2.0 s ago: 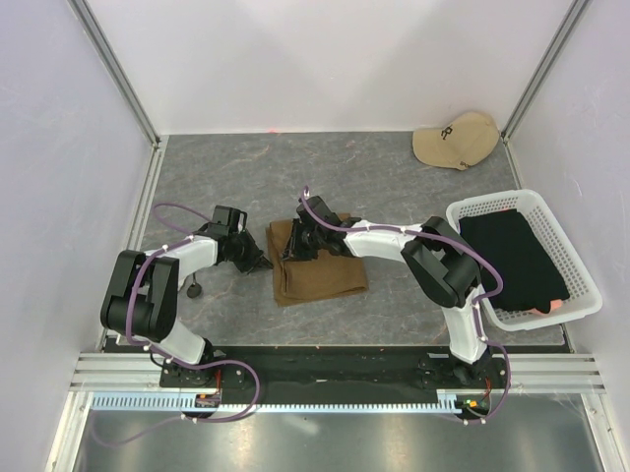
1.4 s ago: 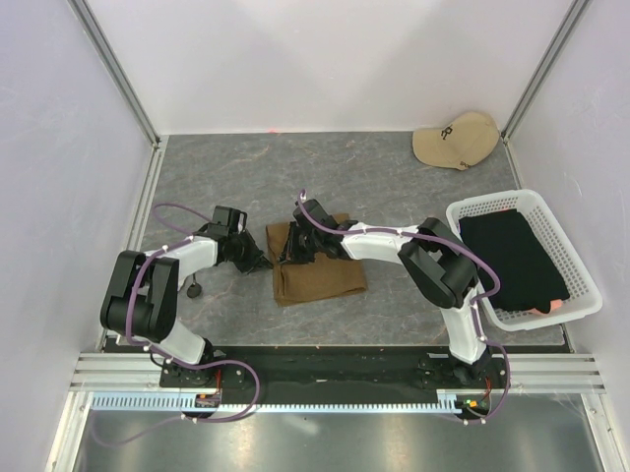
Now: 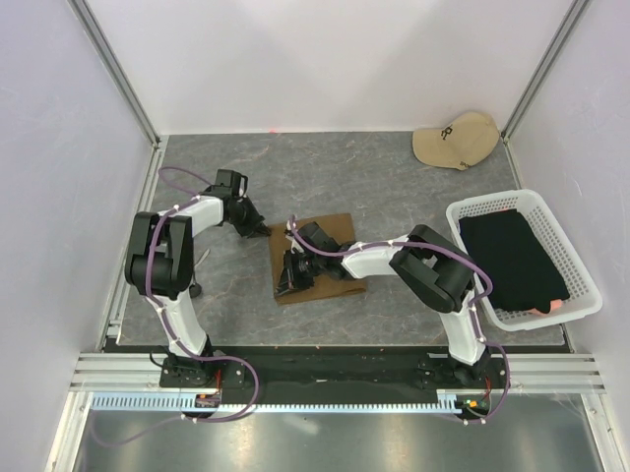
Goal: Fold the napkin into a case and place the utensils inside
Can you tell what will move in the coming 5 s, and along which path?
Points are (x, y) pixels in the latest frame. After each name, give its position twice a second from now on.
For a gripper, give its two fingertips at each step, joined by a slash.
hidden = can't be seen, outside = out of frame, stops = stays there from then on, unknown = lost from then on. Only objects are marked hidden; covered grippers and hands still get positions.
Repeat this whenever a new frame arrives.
brown cloth napkin: (317, 260) (318, 260) (320, 260) (321, 260) (321, 258) (321, 254) (321, 253) (322, 255) (325, 262) (326, 263) (330, 260)
robot's left gripper: (269, 233)/(269, 233) (274, 237)/(277, 235) (288, 288)/(288, 288) (289, 254)/(289, 253) (276, 228)/(276, 228) (272, 223)/(274, 221) (284, 232)/(284, 232) (298, 264)/(298, 264) (329, 290)/(329, 290) (295, 265)/(295, 265) (309, 287)/(309, 287)
robot's right gripper: (277, 293)/(277, 293) (310, 263)/(316, 263) (361, 282)/(362, 282) (349, 246)/(357, 247) (342, 216)/(342, 216) (343, 211)/(350, 211) (339, 257)/(339, 257) (365, 262)/(365, 262) (367, 231)/(367, 231) (351, 254)/(351, 254) (358, 235)/(358, 235)

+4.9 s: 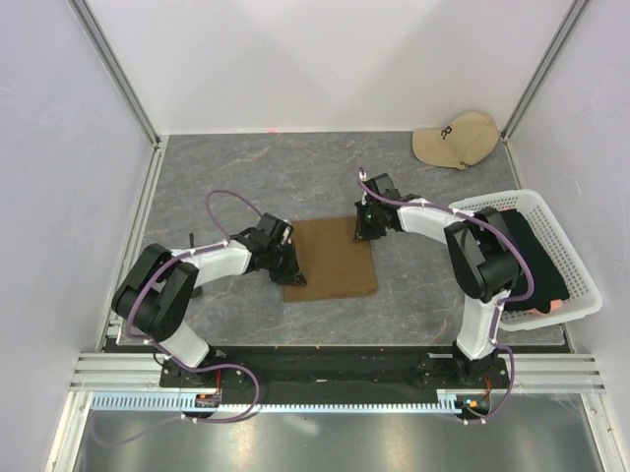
robot's left gripper: (305, 283)/(305, 283) (310, 289)/(311, 289) (304, 298)/(307, 298) (302, 300)/(305, 299) (302, 300)/(305, 299) (297, 305)/(299, 304) (294, 313)/(295, 312) (294, 307)/(297, 306) (292, 315)/(292, 315) stops
robot's right gripper: (357, 238)/(357, 238) (374, 258)/(387, 258) (377, 284)/(383, 284) (377, 284)/(383, 284) (380, 283)/(380, 283) (372, 275)/(372, 275) (321, 258)/(321, 258) (305, 251)/(305, 251) (297, 249)/(297, 249) (289, 246)/(289, 246) (284, 245)/(284, 245)

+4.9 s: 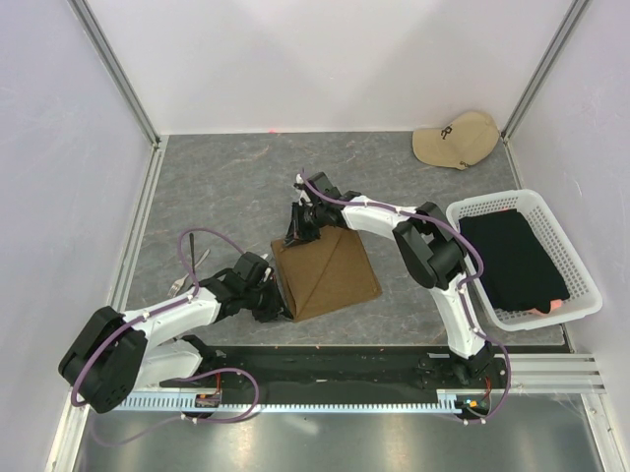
robot's left gripper: (291, 317)/(291, 317) (292, 317)/(292, 317) (281, 289)/(287, 286) (302, 287)/(302, 287) (297, 305)/(297, 305) (293, 297)/(297, 295) (280, 246)/(285, 242) (283, 248)/(287, 245) (277, 254)/(282, 250) (254, 241)/(259, 236) (254, 250)/(258, 245)
robot's right gripper: (285, 245)/(285, 245) (281, 243)/(281, 243) (280, 218)/(292, 220) (328, 218)/(328, 218) (338, 222)/(338, 222) (340, 214)/(344, 215) (324, 225)/(337, 223) (331, 277)/(332, 277) (313, 281)/(320, 278) (290, 297)/(297, 292) (292, 304)/(296, 301)

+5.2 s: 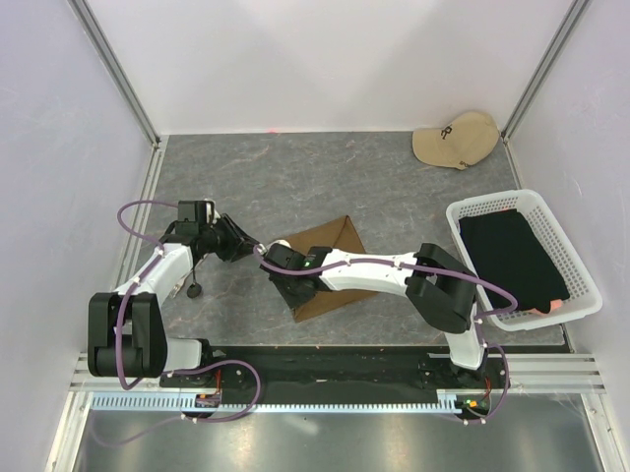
brown cloth napkin: (328, 269) (326, 269) (325, 269) (327, 262) (331, 259) (331, 258) (256, 250) (246, 260) (279, 279) (288, 281) (289, 281)
robot's left gripper: (254, 249)/(258, 244) (254, 250)/(259, 244) (255, 259)/(262, 250) (262, 264)/(269, 255) (272, 263)/(282, 252) (282, 253)/(282, 253) (236, 221)/(236, 221) (258, 212)/(258, 212) (317, 240)/(321, 239) (312, 229)/(325, 226) (322, 295)/(329, 294)
robot's right gripper: (292, 305)/(297, 301) (291, 314)/(300, 307) (294, 310)/(296, 308) (306, 303)/(306, 303) (308, 293)/(308, 293) (307, 290)/(307, 290) (243, 279)/(243, 279) (253, 280)/(253, 280) (321, 305)/(323, 305) (348, 275)/(363, 277) (334, 258)/(343, 259)

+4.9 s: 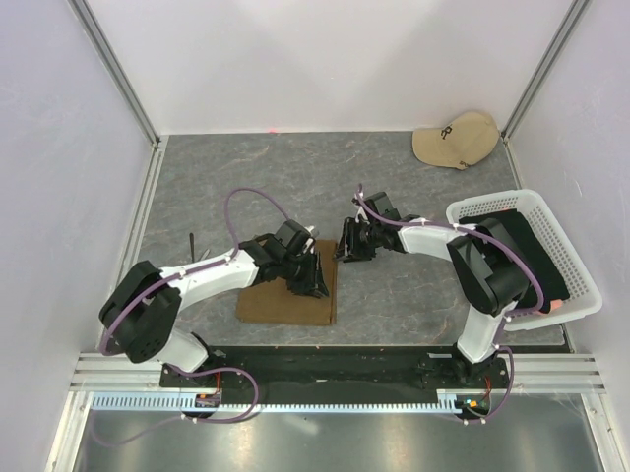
brown cloth napkin: (288, 281) (290, 280) (309, 273) (313, 269) (321, 269) (323, 269) (323, 269) (321, 271) (325, 269) (329, 267) (331, 267)
robot's left gripper: (321, 294)/(327, 294) (331, 305)/(338, 305) (347, 284)/(361, 282) (285, 248)/(296, 242) (274, 246)/(283, 240) (233, 243)/(241, 233) (226, 247)/(232, 235) (225, 248)/(233, 232) (253, 260)/(264, 244) (267, 258)/(280, 242) (272, 260)/(283, 247)
robot's right gripper: (335, 258)/(344, 259) (337, 255)/(338, 255) (357, 234)/(371, 234) (354, 284)/(371, 281) (373, 289)/(373, 289) (317, 271)/(336, 262) (279, 311)/(293, 301) (286, 310)/(293, 306) (302, 303)/(302, 303) (312, 293)/(312, 293) (312, 288)/(312, 288)

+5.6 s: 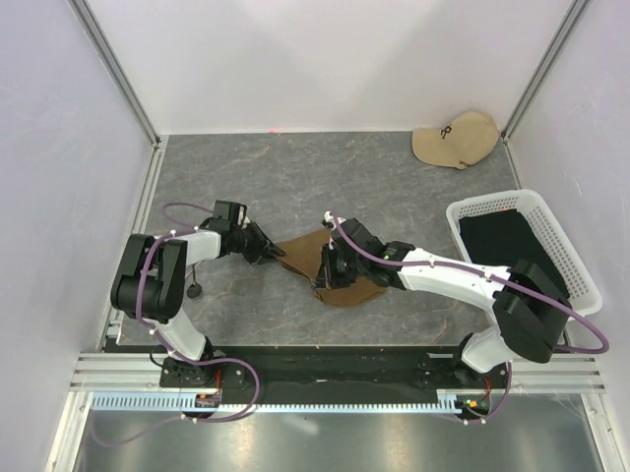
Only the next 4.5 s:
brown cloth napkin: (334, 267) (321, 277) (335, 276) (347, 284) (350, 295) stops
robot's left gripper: (282, 256)/(284, 254) (268, 259)/(268, 259) (291, 249)/(291, 249) (303, 248)/(305, 247) (289, 239)/(307, 233) (289, 273)/(307, 264) (304, 271)/(316, 260) (301, 281)/(312, 266) (308, 286)/(315, 273) (310, 275)/(310, 275)
robot's right gripper: (315, 286)/(315, 286) (303, 310)/(303, 310) (327, 304)/(327, 304) (335, 307)/(335, 307) (343, 325)/(343, 325) (341, 322)/(341, 322) stops

